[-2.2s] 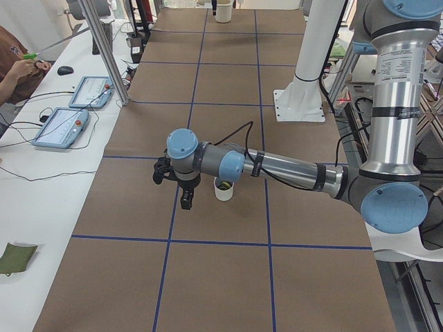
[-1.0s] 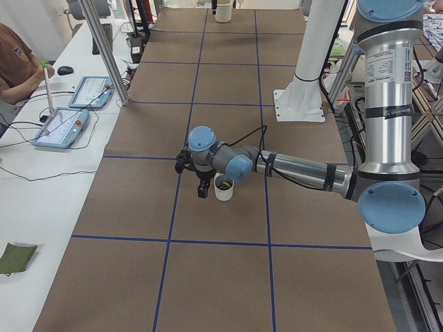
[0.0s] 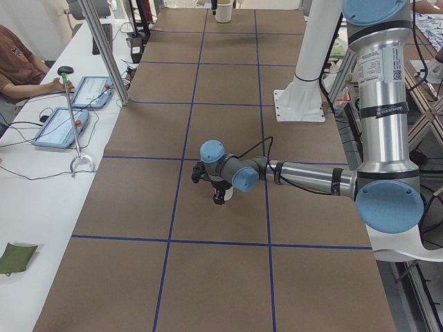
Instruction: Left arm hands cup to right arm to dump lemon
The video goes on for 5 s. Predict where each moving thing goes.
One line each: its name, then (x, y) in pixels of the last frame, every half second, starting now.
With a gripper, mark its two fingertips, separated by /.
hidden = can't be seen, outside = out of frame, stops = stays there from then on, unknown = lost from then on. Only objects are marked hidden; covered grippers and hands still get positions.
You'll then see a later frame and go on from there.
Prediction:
white cup: (224, 189) (216, 169) (208, 149) (202, 122) (198, 91) (195, 81) (193, 72) (196, 70) (199, 68) (201, 67) (204, 67)
left gripper: (219, 204)/(220, 197) (213, 182)/(215, 175) (208, 160)/(209, 154) (204, 129)/(204, 124) (202, 93)/(201, 89) (199, 82)/(199, 78) (197, 72)/(199, 68) (201, 70)/(202, 66) (204, 68)/(205, 64) (207, 67)/(208, 63) (209, 66)/(211, 62)
right gripper: (214, 15)/(215, 13) (212, 16)/(214, 15) (211, 18)/(214, 18) (207, 24)/(211, 25) (201, 33)/(207, 37) (206, 39)/(211, 42) (211, 44)/(214, 48) (211, 52)/(216, 58) (212, 59)/(218, 68) stops

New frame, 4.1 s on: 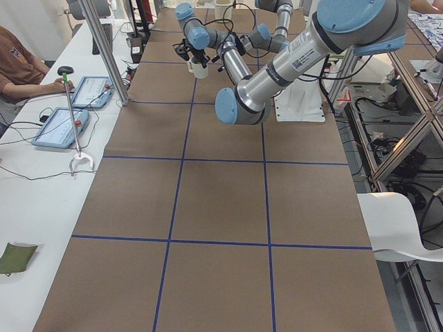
white cup: (199, 68) (202, 67) (205, 66) (207, 66) (209, 65) (211, 64) (211, 63) (210, 62) (209, 61) (205, 43) (202, 26)
left gripper: (205, 68)/(206, 64) (207, 67)/(209, 63) (210, 66)/(211, 62) (212, 65)/(214, 61) (215, 64)/(216, 61) (217, 64)/(218, 60) (214, 62)/(216, 58) (209, 59)/(211, 55) (205, 56)/(207, 52) (200, 67)/(203, 62) (196, 78)/(199, 73)
right gripper: (212, 61)/(219, 71) (211, 60)/(217, 70) (210, 60)/(215, 70) (210, 59)/(214, 69) (210, 59)/(214, 70) (210, 59)/(214, 70) (209, 59)/(213, 69) (208, 59)/(212, 68) (207, 58)/(210, 67) (203, 41)/(207, 49) (200, 24)/(203, 32)

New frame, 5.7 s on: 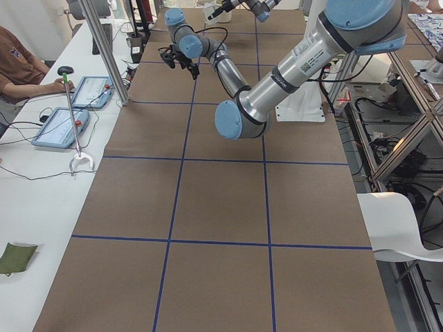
white cup: (210, 15) (216, 3) hidden hidden hidden hidden hidden hidden hidden hidden hidden
left gripper: (195, 79)/(197, 74) (195, 78)/(197, 73) (194, 78)/(197, 73) (193, 77)/(196, 73) (192, 77)/(195, 72) (191, 76)/(194, 71) (189, 74)/(192, 69) (188, 71)/(191, 67) (187, 69)/(190, 65) stops
right gripper: (208, 12)/(209, 18) (214, 2)/(216, 7) outside outside outside outside outside outside outside outside outside

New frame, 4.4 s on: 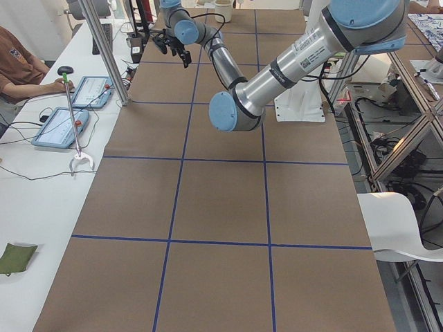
white cup: hidden hidden hidden hidden (191, 6) hidden hidden hidden hidden (196, 66) (200, 68)
left gripper: (186, 68)/(189, 63) (185, 67)/(189, 62) (185, 66)/(188, 62) (184, 66)/(188, 61) (183, 66)/(186, 62) (183, 66)/(187, 61) (183, 65)/(187, 60) (185, 62)/(188, 58) (186, 60)/(189, 56) (192, 60)/(194, 56) (201, 63)/(203, 59)
right gripper: outside outside outside outside (190, 4)/(193, 12) (185, 12)/(188, 19) (182, 20)/(185, 28) (186, 36)/(187, 45) (189, 52)/(190, 62) (194, 63)/(194, 73) (198, 66)/(199, 75)

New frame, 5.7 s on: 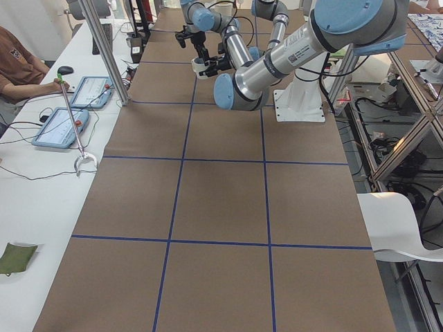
white cup: (201, 68) (202, 67) (203, 67) (203, 66) (203, 66) (203, 66) (203, 66) (202, 64) (201, 58) (200, 66) (201, 92)
left gripper: (206, 64)/(208, 59) (207, 63)/(208, 59) (207, 63)/(208, 59) (207, 63)/(208, 59) (207, 63)/(208, 59) (207, 63)/(208, 59) (207, 63)/(208, 59) (206, 61)/(207, 57) (204, 57)/(204, 52) (203, 65)/(203, 61) (202, 92)/(202, 87)
right gripper: (199, 65)/(200, 74) (200, 64)/(201, 73) (201, 64)/(201, 73) (201, 63)/(201, 72) (201, 63)/(201, 72) (201, 63)/(201, 72) (201, 63)/(201, 72) (201, 64)/(202, 73) (203, 65)/(202, 75) (203, 61)/(202, 70) (199, 48)/(200, 56)

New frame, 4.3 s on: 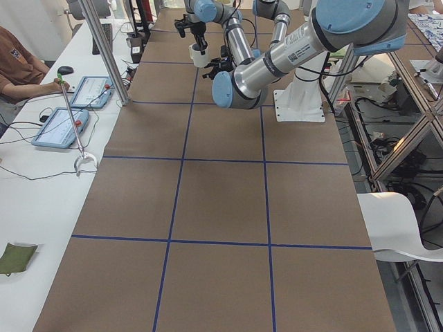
white cup: (200, 55) (201, 81) (201, 106) (203, 129) (205, 150) (207, 170) (209, 184) (210, 187) stops
left gripper: (203, 54)/(203, 50) (202, 80)/(202, 76) (202, 107)/(202, 102) (201, 131)/(202, 126) (200, 154)/(202, 149) (200, 177)/(203, 171) (199, 189)/(203, 184) (193, 190)/(196, 185) (179, 199)/(181, 193) (169, 224)/(171, 219) (165, 235)/(168, 229)
right gripper: (204, 66)/(203, 77) (201, 54)/(201, 62) (197, 41)/(199, 47) (198, 31)/(201, 35) (202, 23)/(205, 26) (207, 15)/(209, 17) (209, 11)/(211, 12) (209, 10)/(211, 11) (209, 8)/(211, 9) outside outside

